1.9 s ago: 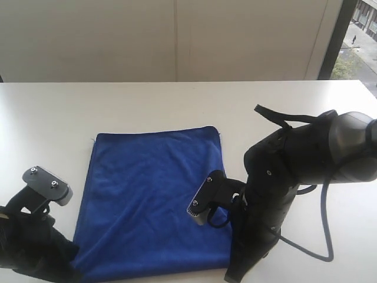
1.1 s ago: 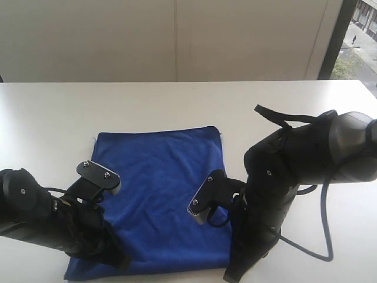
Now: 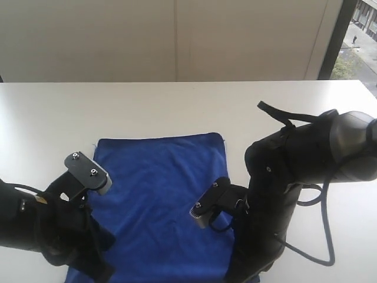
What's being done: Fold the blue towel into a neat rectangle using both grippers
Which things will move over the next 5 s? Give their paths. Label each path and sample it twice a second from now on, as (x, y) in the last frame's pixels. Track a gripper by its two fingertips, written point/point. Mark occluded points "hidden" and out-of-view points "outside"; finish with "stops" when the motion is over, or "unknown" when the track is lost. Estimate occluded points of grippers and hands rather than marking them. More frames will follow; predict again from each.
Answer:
robot's left gripper: (111, 241)/(113, 242) (104, 262)/(105, 264) (100, 279)/(101, 282) (87, 269)/(87, 272) (61, 280)/outside (67, 273)/outside (68, 268)/outside (72, 260)/outside (69, 266)/outside (70, 263)/outside (68, 268)/outside
robot's right gripper: (250, 274)/(250, 274) (244, 261)/(244, 261) (236, 245)/(239, 237) (226, 250)/(229, 236) (240, 268)/(240, 250) outside/(243, 252) outside/(242, 254) outside/(239, 258) outside/(238, 256) outside/(234, 250) outside/(242, 263)

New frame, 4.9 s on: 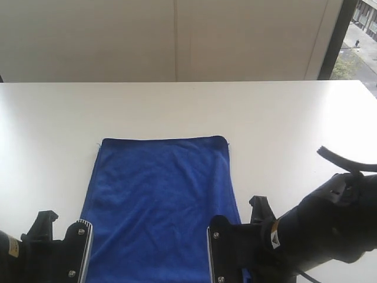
blue towel: (163, 215) (163, 215) (163, 215) (163, 215) (163, 215) (163, 217) (160, 224) (155, 225) (158, 219) (159, 213) (159, 206)
robot's left gripper: (68, 268)/outside (67, 269)/outside (67, 268)/outside (67, 271)/outside (67, 271)/outside outside outside outside (72, 240)/(73, 245) (70, 206)/(71, 210) (76, 187)/(78, 190)
robot's right gripper: outside/(239, 259) outside/(244, 263) outside/(244, 265) outside/(244, 265) outside/(245, 270) outside outside (264, 282)/(264, 280) (248, 223)/(248, 221) (230, 190)/(230, 188) (225, 168)/(225, 167)

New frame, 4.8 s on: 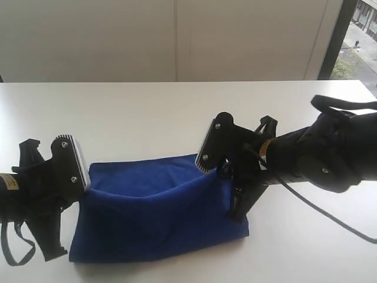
blue towel: (159, 209) (158, 201) (159, 194) (164, 188) (165, 186) (166, 184) stops
robot's left gripper: (81, 195)/(82, 198) (78, 167)/(79, 169) (90, 158)/(92, 160) (95, 165)/(96, 168) (96, 171)/(98, 174) (95, 174)/(97, 176) (92, 169)/(100, 181) (81, 119)/(103, 145) (119, 172)/(121, 172) (103, 195)/(105, 196) (65, 231)/(67, 233)
robot's right gripper: (226, 174)/(226, 173) (219, 159)/(219, 158) (214, 148)/(215, 147) (218, 145)/(218, 144) (214, 146)/(214, 145) (210, 141)/(215, 133) (205, 141)/(219, 119) (216, 123)/(233, 105) (224, 142)/(224, 142) (198, 151)/(198, 151) (208, 174)/(208, 174)

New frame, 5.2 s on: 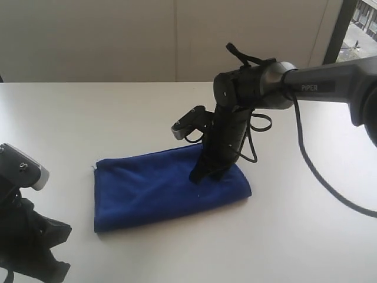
blue towel: (169, 185) (176, 190) (176, 190) (176, 190) (176, 190) (176, 191) stops
robot's left gripper: (65, 231)/(67, 232) (65, 230)/(68, 231) (65, 217)/(67, 218) (35, 175)/(38, 176) (113, 167)/(115, 168) (132, 200)/(134, 201) (132, 201)/(134, 202) (138, 160)/(140, 160) (113, 171)/(115, 171) (109, 172)/(111, 173) (98, 159)/(100, 159)
robot's right gripper: (214, 182)/(214, 182) (226, 192)/(227, 192) (220, 107)/(220, 107) (260, 106)/(260, 106) (234, 168)/(234, 168) (242, 195)/(242, 194) (249, 213)/(249, 213) (225, 144)/(225, 144) (230, 161)/(230, 161) (233, 163)/(233, 163) (234, 164)/(234, 164)

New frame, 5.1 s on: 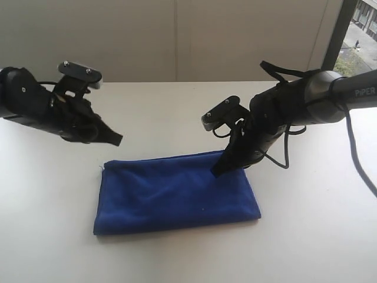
robot's left gripper: (103, 139)/(105, 139) (133, 171)/(135, 172) (123, 165)/(125, 166) (112, 166)/(113, 167) (91, 106)/(93, 107) (7, 146)/(9, 147) outside outside outside outside outside
robot's right gripper: (234, 164)/(234, 164) (234, 164)/(234, 164) (234, 168)/(234, 168) (234, 169)/(234, 169) (252, 91)/(252, 91) (311, 95)/(311, 95) (325, 166)/(325, 166) (322, 185)/(322, 185) stops

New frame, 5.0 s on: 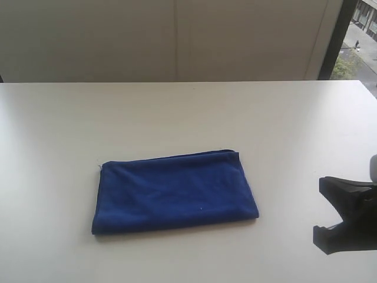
robot's right gripper: (322, 185)/(322, 185) (322, 185)/(322, 185) (322, 185)/(322, 185) (322, 185)/(322, 185) (322, 185)/(322, 185) (322, 185)/(322, 185) outside outside outside outside outside

